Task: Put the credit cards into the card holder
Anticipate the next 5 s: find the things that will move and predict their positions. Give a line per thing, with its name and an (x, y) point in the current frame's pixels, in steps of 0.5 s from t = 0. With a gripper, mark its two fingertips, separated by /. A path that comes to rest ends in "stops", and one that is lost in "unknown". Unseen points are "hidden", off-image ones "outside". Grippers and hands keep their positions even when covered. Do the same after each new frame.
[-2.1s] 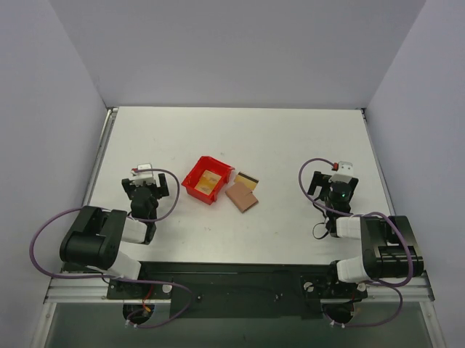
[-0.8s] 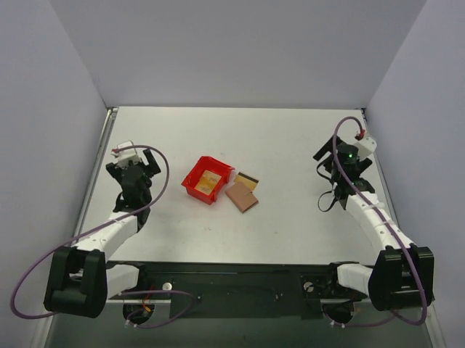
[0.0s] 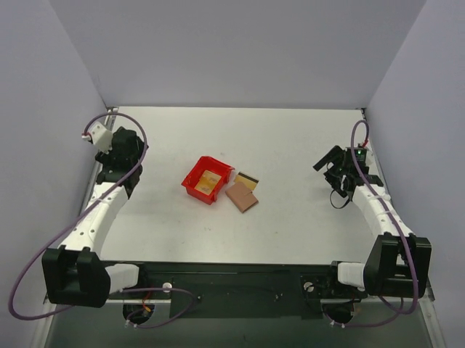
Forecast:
brown leather card holder: (241, 196) (241, 196) (241, 196) (241, 196) (241, 196) (241, 196) (239, 196) (239, 197) (243, 196) (249, 178) (248, 163)
robot's left gripper: (122, 158)/(135, 143) (124, 161)/(145, 146) (131, 169)/(151, 157) (166, 177)/(183, 172) (171, 180)/(188, 176) (173, 182)/(190, 178) (173, 182)/(189, 178) (172, 181)/(188, 177) (180, 173)/(196, 170) (205, 166)/(221, 164) (222, 161)/(234, 160)
robot's right gripper: (315, 167)/(334, 186) (274, 173)/(298, 182) (253, 192)/(274, 196) (246, 193)/(266, 196) (246, 194)/(261, 196) (244, 196)/(258, 197) (246, 199)/(253, 200) (249, 202)/(250, 202) (251, 199)/(252, 200) (261, 182)/(262, 182) (262, 167)/(262, 168)

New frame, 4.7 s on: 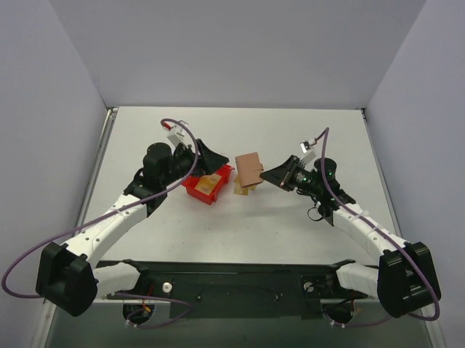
brown leather card holder: (249, 170) (248, 159) (247, 159) (247, 161) (245, 164) (240, 170) (244, 176) (248, 180) (251, 181) (258, 173) (267, 159)
robot's left gripper: (214, 160)/(228, 159) (226, 163)/(238, 162) (232, 161)/(243, 161) (239, 159)/(243, 159) (242, 164)/(243, 164) (237, 171)/(238, 171) (240, 177)/(241, 178) (249, 178)/(249, 179) (254, 181)/(254, 182) (223, 154)/(247, 172) (209, 146)/(230, 154)
robot's right gripper: (261, 174)/(262, 175) (261, 165)/(261, 165) (259, 165)/(260, 165) (257, 168)/(257, 169) (258, 169)/(261, 171) (262, 159)/(269, 164) (259, 158)/(268, 167) (252, 166)/(261, 176) (255, 170)/(256, 172) (269, 163)/(270, 165) (277, 154)/(278, 156)

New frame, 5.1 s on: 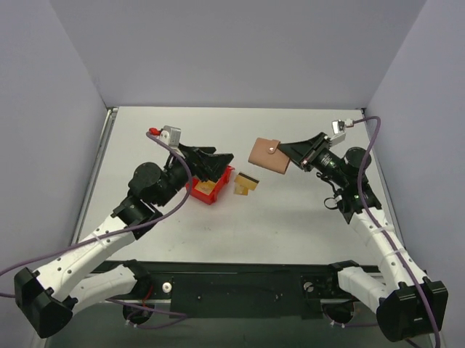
brown leather card holder: (270, 156) (273, 135) (258, 136) (254, 138) (253, 139) (255, 139) (255, 154) (256, 170) (258, 171) (257, 168) (254, 164)
robot's left gripper: (215, 148)/(232, 154) (233, 140)/(235, 142) (243, 144)/(244, 145) (247, 145)/(248, 146) (248, 143)/(249, 144) (248, 143)/(248, 144) (247, 156)/(247, 156) (247, 170)/(248, 171) (249, 171)/(249, 171) (247, 162)/(248, 166) (243, 157)/(244, 161)
robot's right gripper: (280, 145)/(280, 147) (288, 123)/(288, 124) (271, 126)/(271, 127) (266, 129)/(266, 129) (265, 130)/(265, 131) (263, 143)/(268, 143) (272, 153)/(282, 147) (266, 161)/(272, 153) (259, 160)/(261, 156) (261, 155)/(262, 154) (261, 143)/(262, 142)

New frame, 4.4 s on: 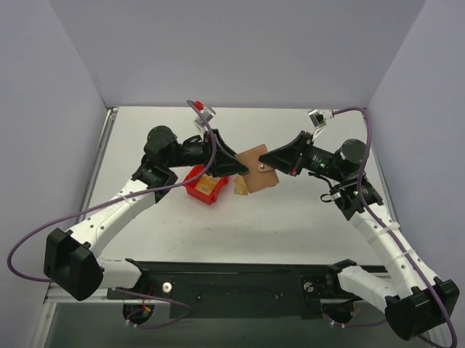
brown leather card holder: (257, 169) (254, 164) (252, 160) (248, 156) (244, 158) (241, 160) (239, 161) (237, 160) (238, 160) (245, 172) (253, 188)
robot's left gripper: (248, 164)/(248, 168) (244, 158)/(245, 162) (243, 155)/(243, 156) (241, 156)/(241, 156) (234, 153)/(234, 153) (236, 161)/(236, 161) (236, 161)/(236, 161) (234, 160)/(234, 160) (234, 159)/(234, 159) (234, 160)/(234, 160) (236, 168)/(236, 168)
robot's right gripper: (260, 156)/(261, 155) (263, 143)/(264, 143) (256, 144)/(256, 144) (252, 146)/(257, 145) (252, 151)/(264, 150) (241, 159)/(252, 157) (242, 160)/(253, 159) (242, 159)/(253, 158) (254, 158)/(265, 158) (258, 156)/(270, 157) (281, 152)/(293, 155)

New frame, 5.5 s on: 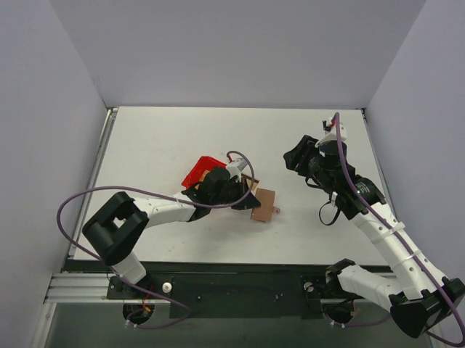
brown leather card holder: (263, 205) (268, 214) (265, 217) stops
robot's left gripper: (259, 203)/(259, 203) (264, 213)/(264, 213) (257, 216)/(262, 216) (251, 207)/(262, 209) (235, 192)/(247, 194) (207, 177)/(221, 177) (189, 176)/(203, 173) (183, 197)/(195, 193) (182, 203)/(194, 199) (186, 203)/(191, 202) (190, 213)/(190, 213)
robot's right gripper: (286, 155)/(298, 158) (286, 154)/(299, 159) (286, 156)/(299, 160) (286, 156)/(299, 160) (284, 158)/(297, 162) (282, 158)/(296, 162) (263, 164)/(275, 166) (254, 163)/(265, 163) (259, 155)/(266, 156) (255, 149)/(257, 149) (237, 155)/(239, 155)

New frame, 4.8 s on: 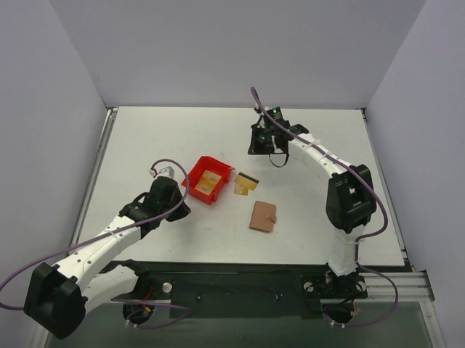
red plastic bin with gold cards: (208, 180) (208, 180) (208, 180) (211, 187) (215, 196) (215, 199) (214, 202) (213, 200) (208, 190) (203, 182) (200, 182)
robot's left gripper: (189, 210)/(189, 210) (194, 211)/(194, 211) (193, 203)/(193, 203) (190, 193)/(190, 193) (184, 179)/(184, 179) (175, 173)/(175, 173) (179, 190)/(179, 190) (179, 192)/(179, 192) (179, 193)/(179, 193) stops
robot's right gripper: (248, 153)/(250, 153) (229, 162)/(230, 162) (228, 165)/(230, 164) (226, 183)/(228, 182) (211, 200)/(213, 200) (201, 201)/(203, 200) (227, 182)/(239, 177) (226, 196)/(234, 190) (223, 186)/(227, 185) (215, 179)/(219, 178) (208, 177)/(216, 176)

